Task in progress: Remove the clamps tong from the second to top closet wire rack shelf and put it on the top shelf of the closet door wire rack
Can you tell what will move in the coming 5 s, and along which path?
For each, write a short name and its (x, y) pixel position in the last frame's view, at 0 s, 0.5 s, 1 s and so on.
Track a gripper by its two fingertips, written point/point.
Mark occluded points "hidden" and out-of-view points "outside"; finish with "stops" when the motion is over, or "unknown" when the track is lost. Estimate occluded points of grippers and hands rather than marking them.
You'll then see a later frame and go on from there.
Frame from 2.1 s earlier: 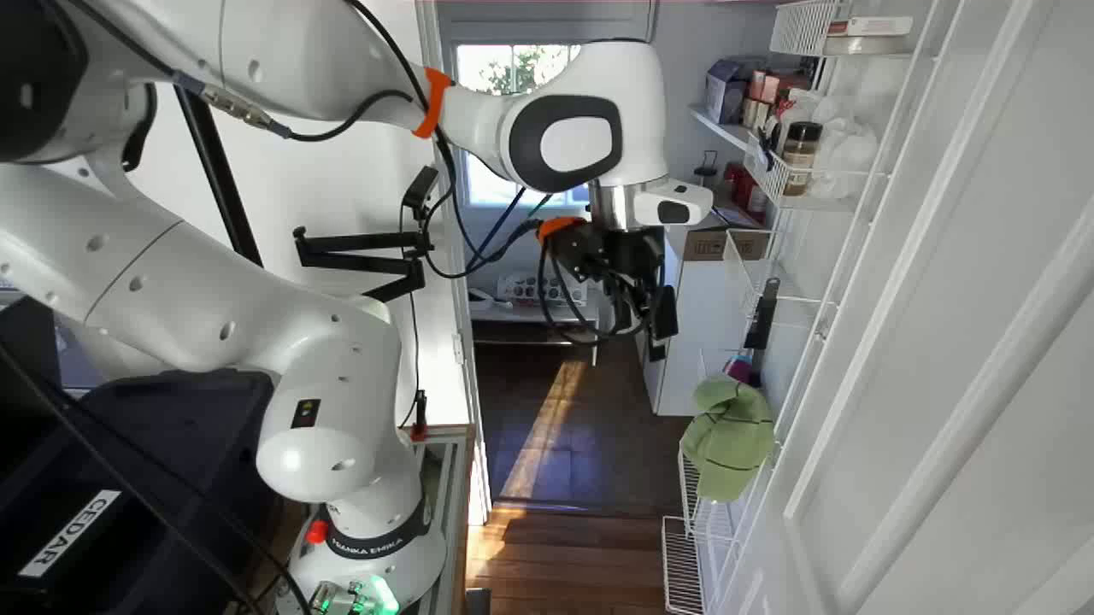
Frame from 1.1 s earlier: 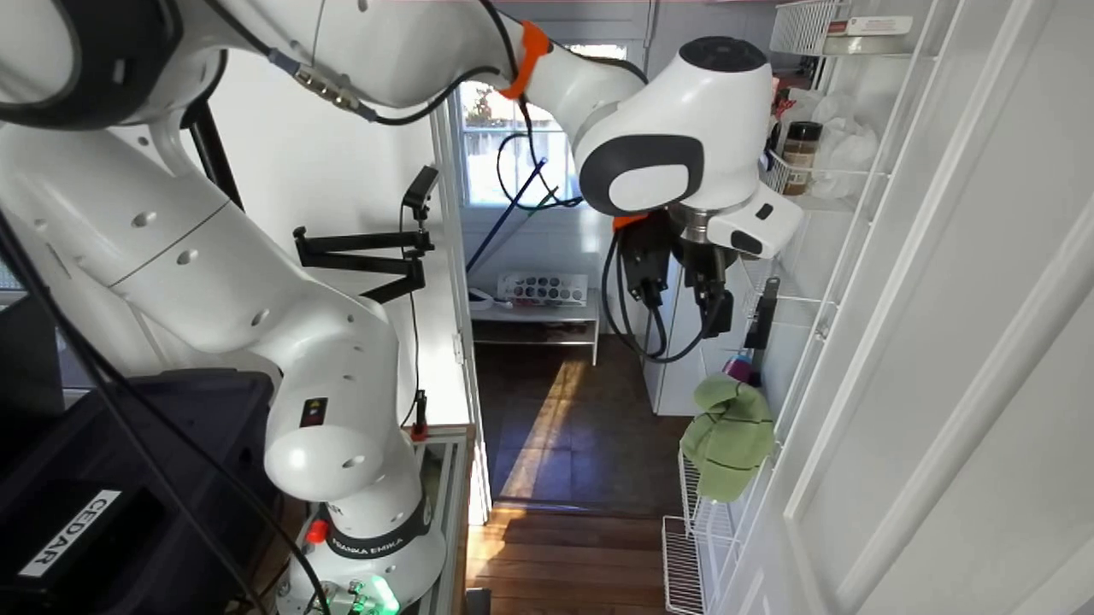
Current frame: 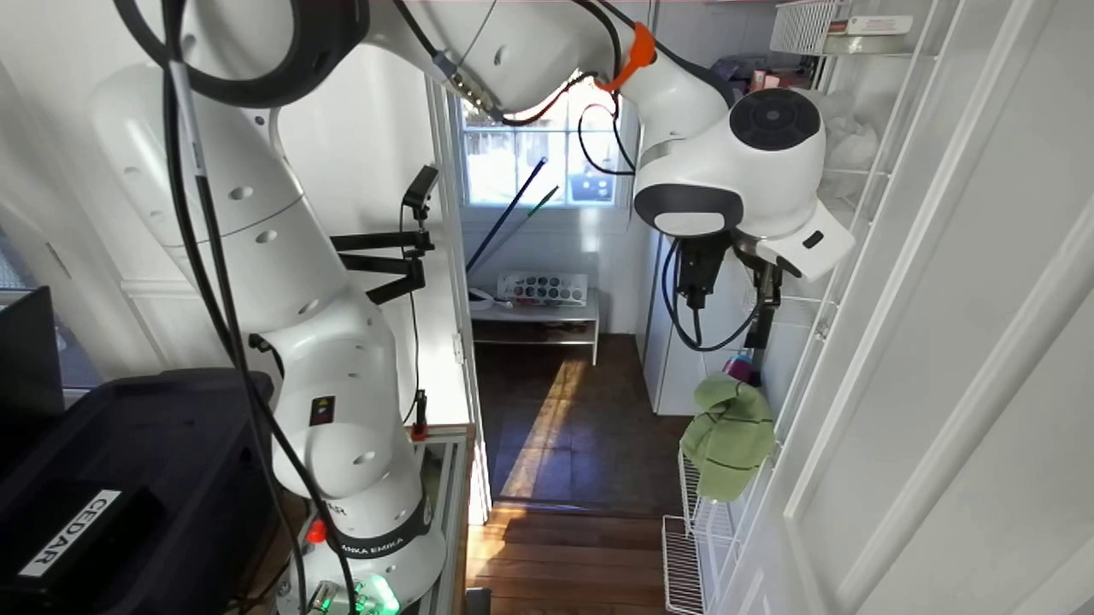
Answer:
black-tipped metal tongs: (761, 330) (761, 329) (762, 328) (766, 325) (781, 307) (788, 293) (793, 275) (796, 259) (799, 242) (801, 231) (810, 225)
gripper: (765, 303)/(765, 275) (770, 290)/(770, 288) (771, 290)/(771, 288) (773, 286)/(773, 284) (793, 260)/(792, 258) (798, 242)/(797, 240) (804, 217)/(803, 215) (807, 204)/(806, 202) (809, 185)/(808, 183) (812, 168)/(811, 166) (814, 171)/(813, 169)

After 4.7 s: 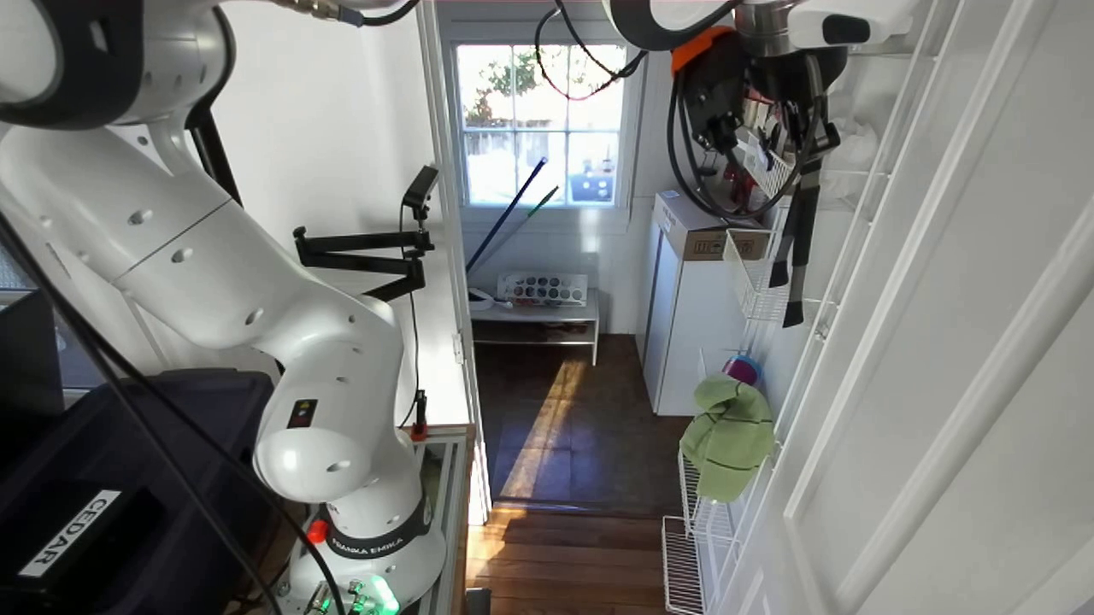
black-tipped metal tongs: (802, 229) (815, 223) (834, 198) (836, 198) (863, 149) (873, 108) (877, 81) (874, 74) (870, 67) (851, 79) (829, 107)
gripper: (811, 170)/(810, 168) (824, 157)/(823, 155) (844, 130)/(843, 128) (846, 135)/(845, 133) (878, 70)/(876, 68) outside outside outside outside outside outside

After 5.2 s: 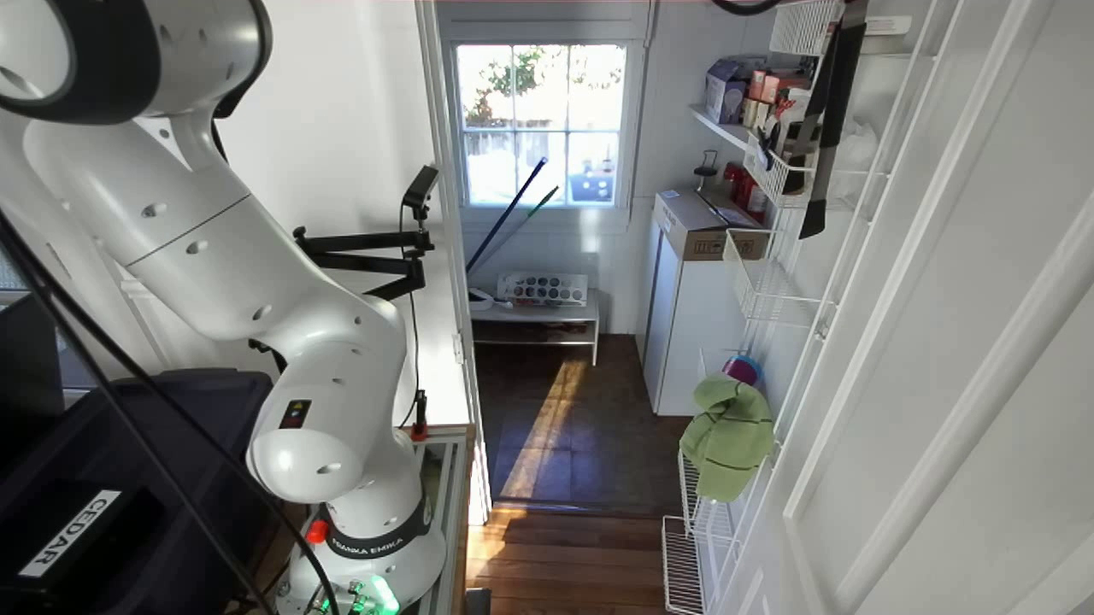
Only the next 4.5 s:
black-tipped metal tongs: (826, 116) (822, 131) (820, 142) (817, 153) (815, 164) (813, 175) (812, 187) (807, 203) (792, 233) (790, 237)
gripper: outside (859, 15)/(858, 13) (858, 26)/(856, 25) (850, 50)/(848, 48) (850, 69)/(849, 68) (850, 95)/(849, 93) (844, 109)/(844, 107) (839, 119)/(836, 110) (850, 123)/(840, 86) (879, 73)/(861, 18)

